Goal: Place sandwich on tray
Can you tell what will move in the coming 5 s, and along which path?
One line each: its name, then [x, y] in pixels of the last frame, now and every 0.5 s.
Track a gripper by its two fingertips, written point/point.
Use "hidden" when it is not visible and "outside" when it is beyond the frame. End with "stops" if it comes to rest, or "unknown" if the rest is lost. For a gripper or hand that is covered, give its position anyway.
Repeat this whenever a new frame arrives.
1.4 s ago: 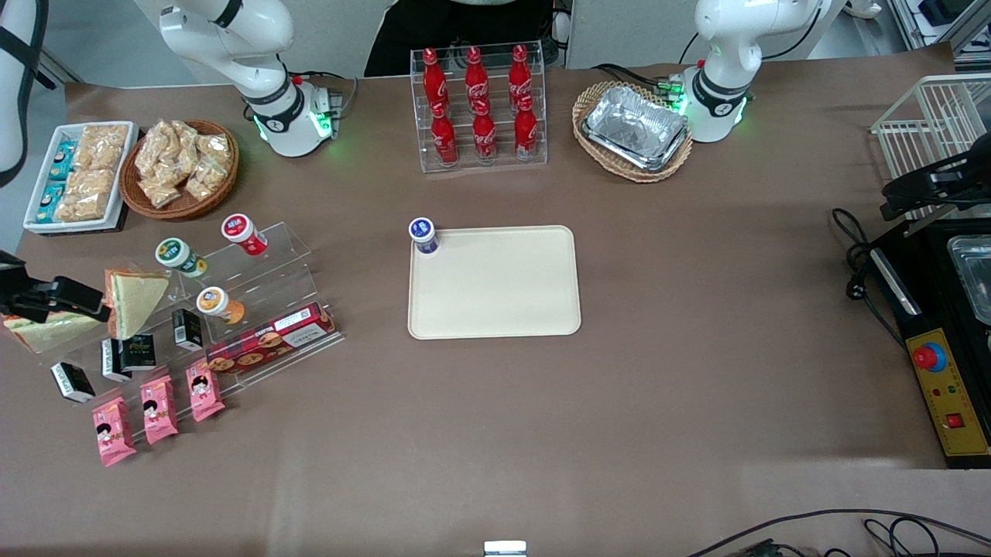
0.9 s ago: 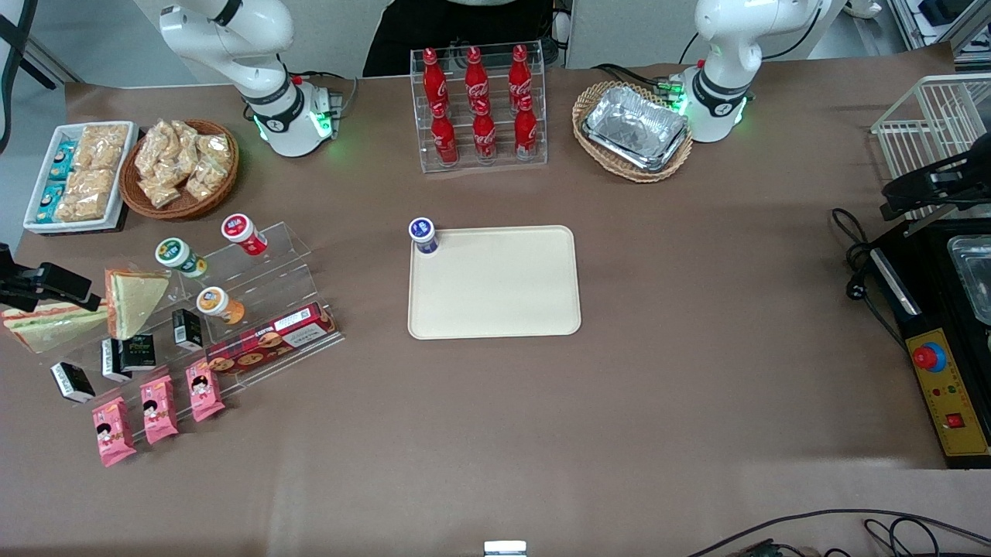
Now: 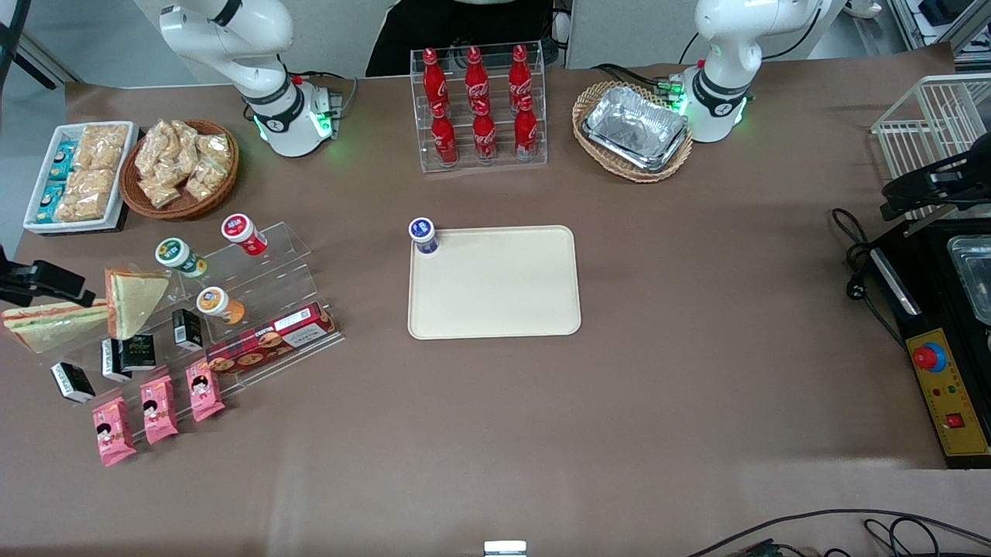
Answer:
wrapped triangular sandwich: [53, 325] [53, 325] [53, 325] [53, 325] [53, 325] [53, 325] [53, 325] [53, 325] [53, 325] [43, 320] [23, 310]
black gripper: [93, 305]/[90, 294] [68, 306]/[68, 296] [44, 307]/[46, 299] outside [22, 296]/[15, 289] [33, 312]/[37, 306] [37, 327]/[47, 320] [39, 335]/[45, 323] [42, 339]/[40, 322] [43, 342]/[37, 322] outside

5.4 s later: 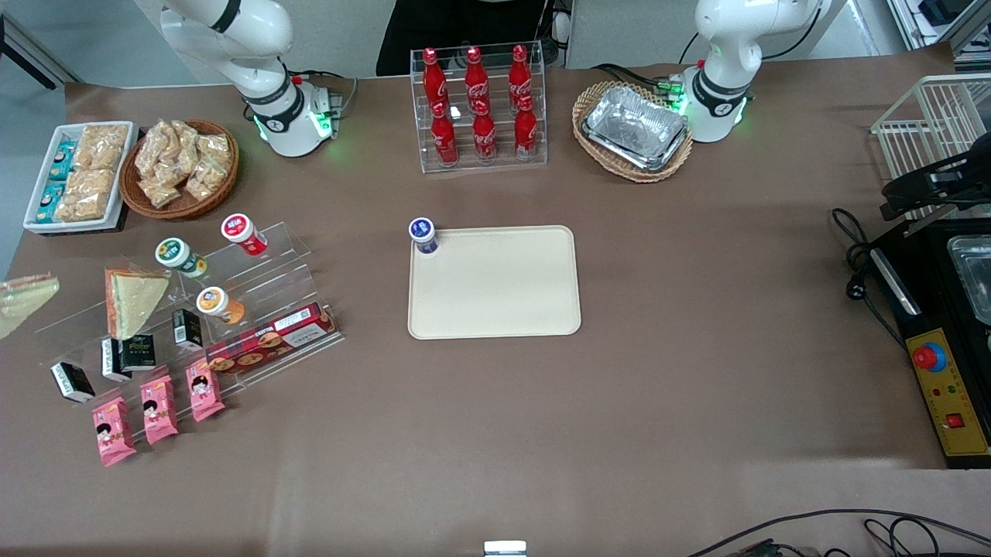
wrapped triangular sandwich: [9, 303] [73, 312] [136, 321] [209, 323] [300, 315] [375, 296] [448, 277] [484, 281] [488, 299] [490, 305] [490, 307]
black gripper: outside outside outside [194, 326]/[208, 317] [285, 322]/[300, 309] [367, 305]/[378, 290] [449, 287]/[453, 269] [489, 290]/[490, 272] [491, 306]/[492, 289] [488, 317]/[491, 298] [483, 326]/[487, 302]

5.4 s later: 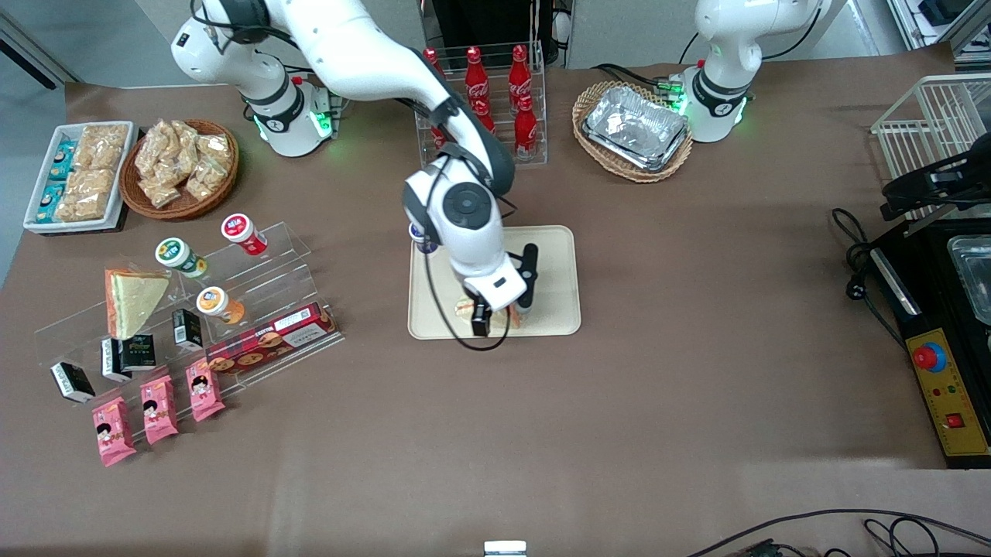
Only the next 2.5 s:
black gripper: [480, 333]/[485, 305] [352, 355]/[368, 332] [207, 344]/[227, 318] [114, 313]/[123, 285] [70, 266]/[75, 250] [46, 240]/[50, 231]

